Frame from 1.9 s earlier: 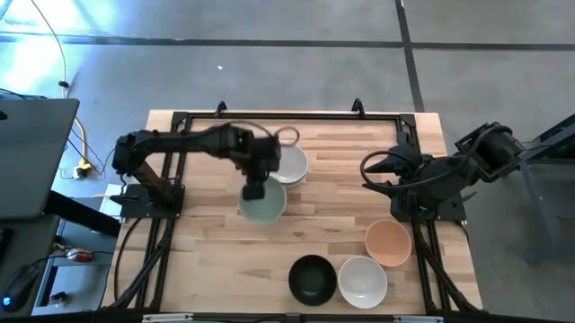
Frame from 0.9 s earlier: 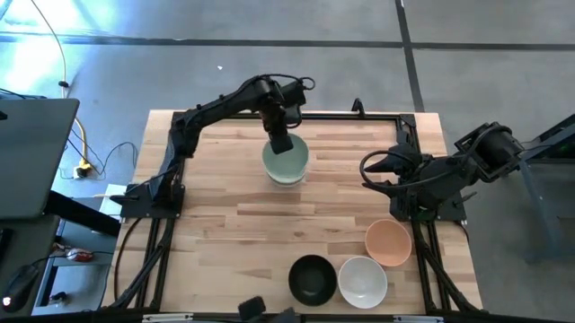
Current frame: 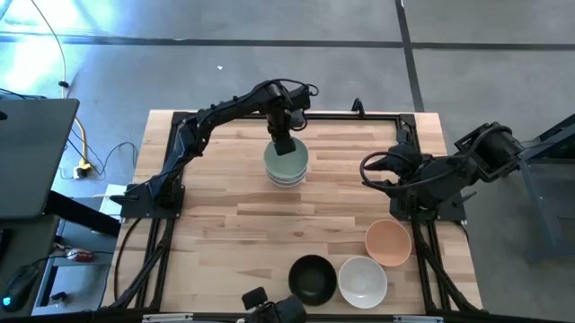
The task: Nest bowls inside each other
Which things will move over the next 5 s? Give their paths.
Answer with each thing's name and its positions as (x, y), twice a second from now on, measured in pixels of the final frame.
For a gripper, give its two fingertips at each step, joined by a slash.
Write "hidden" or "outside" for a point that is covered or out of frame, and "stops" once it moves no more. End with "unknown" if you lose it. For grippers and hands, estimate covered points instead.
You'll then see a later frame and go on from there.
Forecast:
robot's left gripper: (280, 140)/(280, 140) (282, 142)/(282, 142) (283, 146)/(283, 147) (284, 138)/(286, 148) (280, 130)/(281, 141) (276, 138)/(275, 151) (263, 139)/(260, 154) (242, 136)/(238, 152) (222, 132)/(219, 150) (206, 125)/(203, 143) (206, 125)/(203, 142)
robot's right gripper: (363, 183)/(365, 170) (363, 183)/(365, 170) (363, 183)/(365, 170) (363, 182)/(365, 170) (352, 210)/(353, 198) (339, 238)/(341, 227) (324, 258)/(326, 247) (318, 265)/(321, 255) (315, 263)/(317, 253) (312, 255)/(312, 245) (308, 258)/(307, 248)

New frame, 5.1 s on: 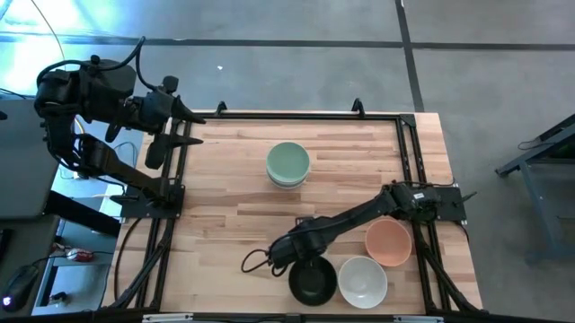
black bowl: (313, 280) (313, 280) (309, 280) (301, 282) (284, 266) (279, 225) (278, 190) (279, 166) (285, 160) (290, 153) (287, 159)
robot's right gripper: (306, 259)/(305, 250) (301, 265)/(300, 256) (300, 265)/(299, 257) (299, 258)/(299, 258) (286, 244)/(286, 244) (288, 205)/(288, 205) (292, 170)/(292, 170) (298, 152)/(298, 152) (307, 143)/(307, 143) (309, 144)/(309, 144) (304, 149)/(304, 149)

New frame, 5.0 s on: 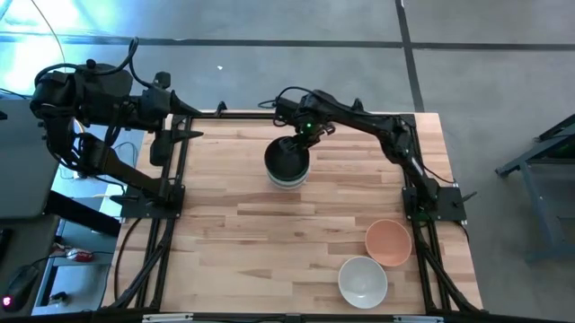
robot's left gripper: (203, 116)/(203, 134) (203, 117)/(203, 134) (203, 117)/(203, 134) (203, 118)/(203, 136) (203, 119)/(203, 136) (213, 129)/(213, 145) (240, 153)/(238, 168) (247, 160)/(245, 176) (254, 165)/(253, 180) (279, 177)/(279, 192) (289, 182)/(289, 196)
robot's right gripper: (304, 149)/(304, 149) (302, 148)/(302, 148) (302, 148)/(302, 148) (302, 156)/(302, 156) (297, 156)/(302, 153) (300, 161)/(308, 155) (309, 183)/(314, 174) (328, 219)/(330, 208) (361, 196)/(362, 184) (408, 213)/(408, 204) (403, 217)/(403, 210)

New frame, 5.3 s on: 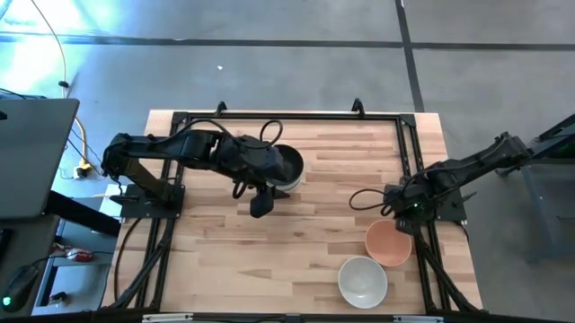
peach bowl: (388, 242) (388, 242) (388, 242) (388, 242) (388, 243) (385, 244) (377, 242) (361, 220) (344, 188) (323, 164) (300, 147)
robot's left gripper: (289, 182)/(290, 196) (288, 187)/(288, 202) (287, 192)/(287, 207) (286, 197)/(286, 213) (285, 203)/(284, 219) (284, 206)/(283, 221) (282, 206)/(281, 222) (271, 197)/(271, 212) (253, 180)/(254, 195) (235, 154)/(238, 170) (198, 129)/(203, 144)
robot's right gripper: (394, 219)/(395, 212) (389, 221)/(390, 214) (389, 222)/(390, 215) (384, 224)/(386, 217) (379, 227)/(380, 220) (379, 224)/(379, 224) (380, 225)/(380, 224) (365, 205)/(365, 205) (359, 175)/(359, 175) (340, 147)/(340, 147) (313, 139)/(313, 139)

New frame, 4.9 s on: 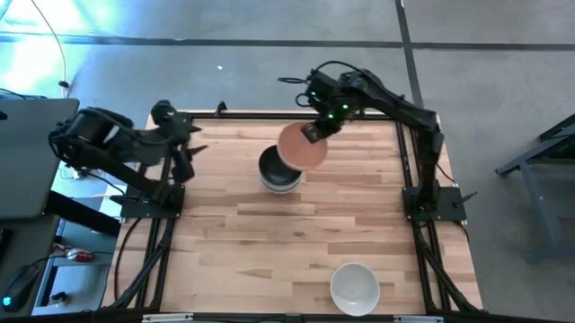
peach bowl: (302, 146) (293, 151) (289, 151) (283, 158) (281, 162) (280, 163) stops
robot's left gripper: (202, 131)/(207, 146) (196, 138)/(201, 153) (197, 139)/(202, 153) (196, 139)/(201, 153) (197, 140)/(201, 154) (197, 141)/(201, 155) (197, 142)/(201, 156) (197, 142)/(201, 156) (197, 142)/(202, 156) (206, 151)/(209, 165) (232, 174)/(232, 189)
robot's right gripper: (318, 139)/(318, 139) (310, 144)/(310, 144) (302, 145)/(302, 145) (298, 152)/(298, 152) (298, 152)/(298, 152) (299, 157)/(299, 157) (296, 156)/(296, 156) (292, 160)/(296, 157) (289, 158)/(296, 154) (298, 160)/(305, 155) (303, 168)/(307, 162)

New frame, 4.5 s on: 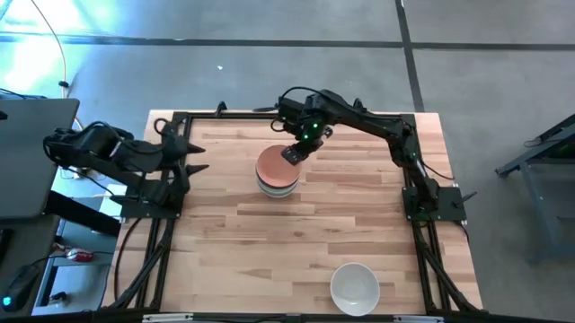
robot's left gripper: (206, 151)/(209, 165) (232, 174)/(232, 189) (261, 199)/(259, 214) (285, 217)/(282, 231) (307, 233)/(304, 246) (312, 243)/(309, 256) (309, 243)/(306, 256) (294, 233)/(291, 247) (285, 209)/(281, 224) (267, 183)/(266, 200) (250, 170)/(249, 187)
robot's right gripper: (298, 160)/(305, 155) (303, 168)/(307, 162) (312, 180)/(312, 171) (328, 172)/(328, 162) (352, 148)/(352, 137) (363, 170)/(362, 160) (381, 226)/(380, 216) (382, 244)/(381, 233) (386, 253)/(385, 242) (372, 264)/(371, 253) (357, 272)/(356, 261)

